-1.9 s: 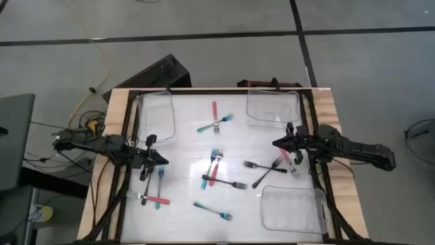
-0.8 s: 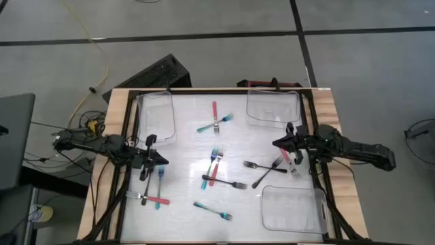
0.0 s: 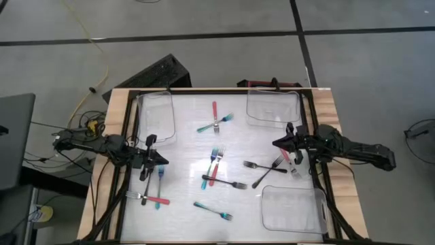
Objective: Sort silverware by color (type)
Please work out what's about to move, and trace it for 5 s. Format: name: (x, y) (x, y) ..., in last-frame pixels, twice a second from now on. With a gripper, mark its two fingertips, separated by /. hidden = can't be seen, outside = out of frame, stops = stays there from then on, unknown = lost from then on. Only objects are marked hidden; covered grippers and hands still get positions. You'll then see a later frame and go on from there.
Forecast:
black fork: (264, 167) (264, 167) (264, 167) (264, 167) (264, 167) (264, 167) (264, 167) (264, 169) (260, 167) (245, 145) (254, 116)
robot's left gripper: (169, 161)/(169, 161) (169, 161)/(169, 161) (169, 156)/(169, 156) (165, 134)/(165, 134) (166, 130)/(166, 130) (173, 133)/(173, 133) (179, 131)/(181, 138) (181, 135)/(183, 143) stops
robot's right gripper: (272, 144)/(272, 142) (272, 144)/(272, 142) (272, 144)/(272, 142) (272, 143)/(272, 141) (273, 130)/(273, 130) (261, 159)/(262, 157) (261, 172)/(262, 164) (261, 171)/(262, 164) (255, 165)/(255, 164) (241, 143)/(241, 143) (251, 112)/(251, 112)

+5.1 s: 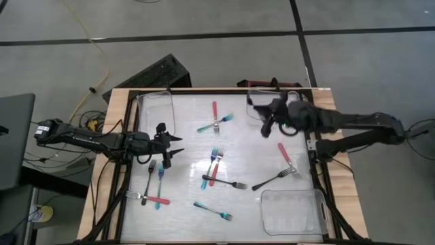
black fork: (257, 110) (268, 105) (269, 111) (271, 115) stops
iridescent blue fork: (210, 168) (210, 168) (210, 168) (210, 168) (210, 168) (210, 168) (210, 168) (210, 168) (210, 168) (205, 167) (188, 135)
robot's left gripper: (182, 138)/(184, 146) (182, 138)/(184, 145) (182, 139)/(184, 147) (182, 141)/(184, 148) (181, 149)/(182, 156) (186, 142)/(187, 151) (205, 151)/(210, 157) (208, 159)/(214, 164) (205, 163)/(212, 167) (204, 160)/(205, 160) (191, 114)/(191, 114)
robot's right gripper: (255, 106)/(255, 105) (265, 103)/(266, 103) (266, 109)/(266, 108) (271, 114)/(272, 110) (266, 111)/(268, 105) (260, 130)/(262, 123) (263, 147)/(264, 140) (268, 150)/(268, 143) (268, 151)/(268, 144) (268, 152)/(268, 145) (259, 159)/(260, 152)

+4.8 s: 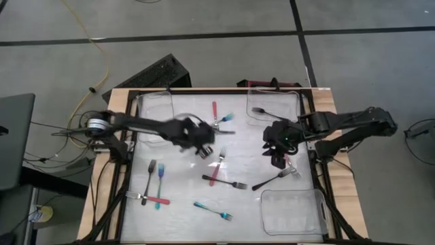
iridescent blue fork: (197, 142) (175, 125) (163, 118) (166, 125) stops
red-handled fork: (217, 167) (217, 167) (217, 167) (217, 167) (217, 167) (217, 167) (217, 167) (226, 166) (237, 166) (248, 165) (261, 176)
robot's left gripper: (200, 132)/(200, 132) (164, 102)/(164, 102) (161, 115)/(162, 115) (155, 111)/(161, 111) (182, 118)/(185, 121) (211, 152)/(214, 156) (219, 161)/(224, 165) (216, 168)/(221, 172) (217, 175)/(217, 175) (248, 169)/(248, 169) (264, 172)/(264, 172)
robot's right gripper: (262, 155)/(263, 149) (243, 151)/(245, 145) (227, 152)/(229, 146) (227, 157)/(228, 151) (233, 157)/(234, 152) (261, 164)/(262, 158) (274, 160)/(275, 153) (282, 172)/(283, 166) (294, 168)/(292, 160) (302, 160)/(298, 152) (305, 157)/(302, 150)

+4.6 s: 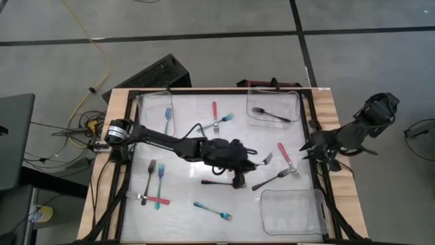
red-handled fork: (250, 165) (263, 179) (277, 193) (282, 204) (280, 208) (281, 212) stops
robot's left gripper: (257, 167)/(257, 168) (266, 172)/(266, 173) (288, 202)/(288, 203) (288, 208)/(289, 209) (283, 202)/(284, 211) (285, 198)/(284, 206) (242, 159)/(242, 169) (196, 139)/(196, 148) (191, 154)/(190, 162) (192, 161)/(192, 168) (182, 161)/(182, 169)
robot's right gripper: (303, 159)/(300, 152) (305, 157)/(302, 150) (306, 157)/(304, 151) (308, 155)/(307, 149) (308, 155)/(307, 149) (308, 155)/(307, 149) (304, 153)/(303, 146) (278, 160)/(276, 152) (253, 167)/(254, 160) (228, 173)/(227, 166) (216, 184)/(216, 177)

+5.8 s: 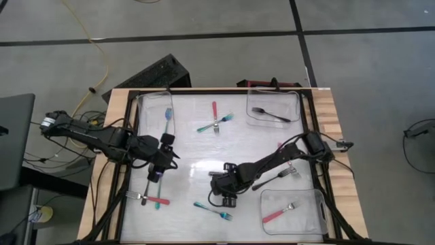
black fork: (231, 174) (233, 171) (233, 171) (233, 171) (233, 171) (234, 161) (242, 145) (260, 123) (274, 108) (271, 114) (269, 120)
robot's left gripper: (179, 160)/(178, 168) (178, 162)/(177, 170) (182, 156)/(182, 163) (183, 150)/(184, 158) (183, 149)/(184, 156) (183, 148)/(184, 155) (183, 145)/(185, 152) (183, 145)/(185, 151) (182, 147)/(185, 153) (182, 149)/(184, 155) (172, 159)/(175, 164)
robot's right gripper: (226, 191)/(226, 185) (226, 186)/(227, 181) (231, 173)/(231, 166) (233, 178)/(231, 167) (235, 181)/(234, 172) (234, 172)/(234, 171) (242, 136)/(242, 135) (264, 100)/(264, 100) (272, 109)/(272, 108) (272, 112)/(273, 110) (271, 112)/(273, 109)

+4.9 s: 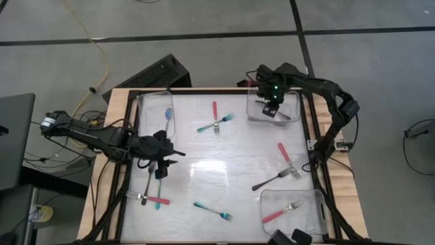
iridescent blue fork: (160, 185) (160, 185) (160, 185) (162, 184) (176, 178) (187, 164) (194, 136) (176, 111) (162, 106) (160, 113) (159, 120)
robot's left gripper: (176, 155)/(179, 161) (161, 169)/(166, 173) (158, 179)/(164, 182) (160, 185)/(165, 187) (169, 182)/(170, 182) (198, 171)/(199, 171) (210, 142)/(210, 142) (184, 107)/(184, 107) (156, 103)/(156, 103) (153, 113)/(153, 113) (157, 120)/(157, 120)
robot's right gripper: (272, 112)/(274, 108) (262, 118)/(263, 114) (259, 127)/(260, 122) (260, 131)/(261, 126) (262, 134)/(263, 130) (260, 145)/(262, 140) (257, 154)/(258, 149) (254, 156)/(255, 151) (251, 155)/(252, 150) stops

